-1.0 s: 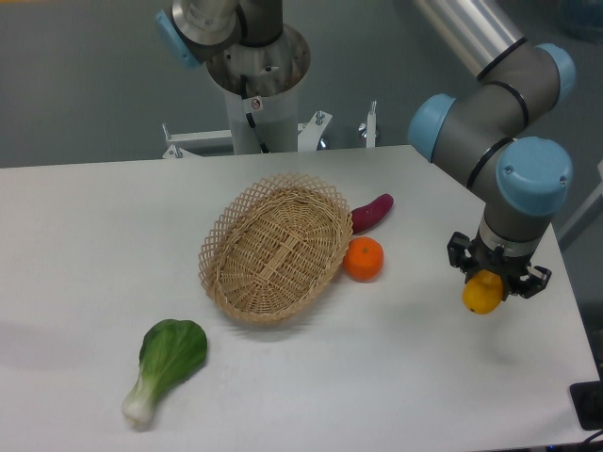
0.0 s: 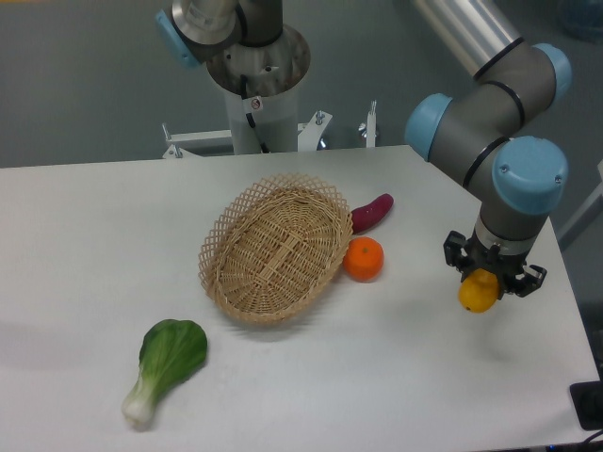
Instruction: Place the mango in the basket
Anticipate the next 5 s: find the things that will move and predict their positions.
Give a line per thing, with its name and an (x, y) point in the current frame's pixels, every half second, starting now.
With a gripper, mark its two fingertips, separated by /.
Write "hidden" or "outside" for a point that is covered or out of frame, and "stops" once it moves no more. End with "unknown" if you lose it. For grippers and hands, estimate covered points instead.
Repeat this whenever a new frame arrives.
yellow mango: (487, 281) (461, 279) (410, 269) (361, 266) (327, 262) (293, 259) (277, 259) (276, 264) stops
gripper: (494, 291)/(470, 280) (465, 288)/(443, 277) (411, 280)/(391, 268) (363, 278)/(344, 264) (312, 277)/(295, 261) (278, 270)/(262, 252) (283, 276)/(255, 244) (293, 282)/(260, 246) (335, 296)/(296, 261) (427, 302)/(380, 271) (495, 300)/(445, 269)

